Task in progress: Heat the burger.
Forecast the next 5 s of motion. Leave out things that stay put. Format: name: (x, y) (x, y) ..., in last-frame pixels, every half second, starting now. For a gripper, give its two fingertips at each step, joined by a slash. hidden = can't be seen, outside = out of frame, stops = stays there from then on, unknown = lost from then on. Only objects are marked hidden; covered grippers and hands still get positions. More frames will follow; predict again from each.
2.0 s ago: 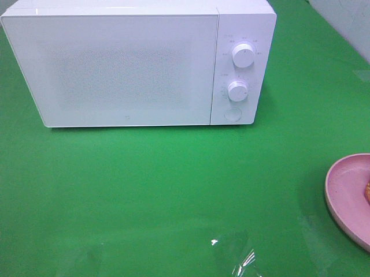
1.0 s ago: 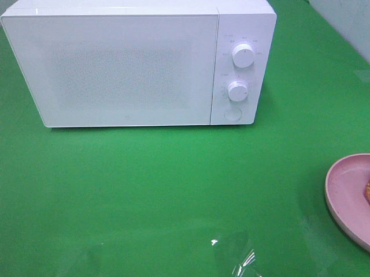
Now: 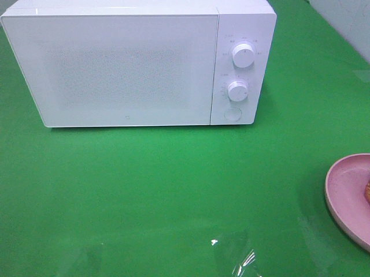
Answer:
black robot gripper: outside outside outside (350, 57)/(354, 57) (313, 82)/(318, 82) (280, 98)/(285, 98) (251, 102)/(256, 102) (240, 112)/(244, 114) (243, 129)/(244, 133) (245, 134)/(245, 138) (248, 128)/(248, 132)

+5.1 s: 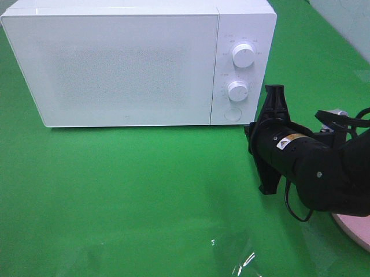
white microwave door: (119, 70) (119, 70) (119, 70) (119, 70) (116, 74) (111, 84) (106, 93) (75, 118) (66, 128) stops
black robot gripper: (248, 126)/(248, 130) (240, 118)/(240, 122) (234, 113)/(234, 117) (233, 112)/(233, 116) (232, 110)/(232, 114) (231, 111)/(231, 115) (231, 111)/(231, 115) (230, 111)/(230, 115) (230, 113)/(230, 117) (222, 122)/(223, 127) (216, 135)/(218, 139)

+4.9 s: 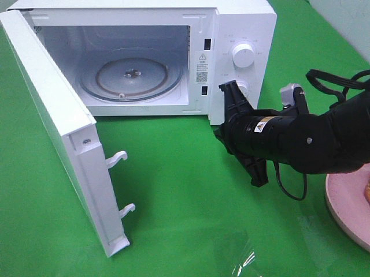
black robot gripper: (217, 130)/(219, 134) (214, 153)/(217, 157) (219, 174)/(223, 175) (278, 198)/(283, 198) (317, 171)/(323, 170) (350, 173)/(369, 171) (339, 186)/(369, 182) (321, 198)/(364, 193) (304, 209)/(355, 203) (307, 214)/(350, 206) (326, 209)/(338, 205)

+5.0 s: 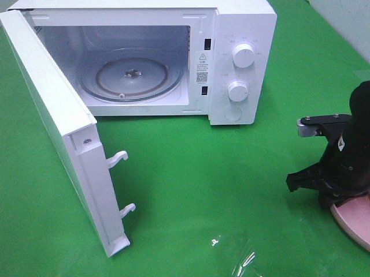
pink plate: (369, 203) (369, 203) (369, 198) (369, 185) (369, 176) (369, 176) (369, 181) (362, 181) (335, 169) (302, 156) (273, 154)
burger: hidden hidden hidden hidden hidden hidden hidden (362, 153) (332, 140) (289, 128) (250, 129)
black robot gripper: (326, 209)/(338, 205) (329, 211)/(340, 206) (339, 214)/(349, 208) (343, 202)/(352, 196) (348, 197)/(355, 190) (350, 203)/(356, 196) (349, 215)/(354, 207) (343, 218)/(347, 209) (329, 208)/(332, 199) (309, 198)/(311, 189) (293, 193)/(295, 184)

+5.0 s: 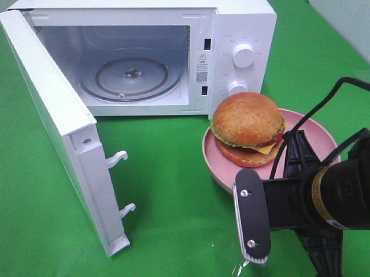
pink plate: (271, 154) (244, 153) (227, 143) (215, 135) (208, 126) (188, 116) (168, 105) (146, 96) (138, 90) (132, 82) (135, 74)
burger: (247, 129) (218, 132) (203, 124) (191, 116) (184, 108) (164, 98) (145, 87) (125, 77) (120, 70) (116, 61) (120, 55)
black robot gripper: (292, 193)/(294, 184) (279, 185)/(281, 177) (270, 171)/(271, 162) (261, 159)/(263, 150) (254, 148)/(255, 140) (231, 136)/(232, 128) (207, 123)/(208, 115) (181, 114)/(182, 106) (172, 107)/(173, 100) (160, 100)/(161, 93) (153, 95)/(155, 88)

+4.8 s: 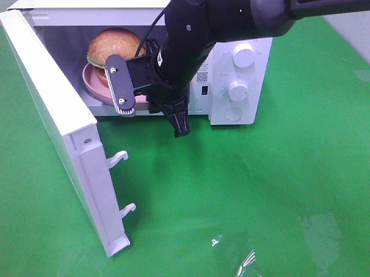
pink plate: (132, 78) (139, 70) (139, 67) (135, 67) (129, 69) (130, 71) stops
burger: (117, 58) (124, 51) (124, 49) (120, 49) (115, 52) (117, 54) (116, 57) stops
black robot gripper: (156, 97)/(157, 90) (150, 92)/(151, 86) (146, 88)/(147, 82) (141, 88)/(142, 82) (139, 90)/(140, 84) (136, 93)/(138, 83) (132, 99)/(134, 77) (137, 105)/(139, 75) (152, 109)/(154, 74) (178, 106)/(179, 71) (207, 113)/(205, 81)

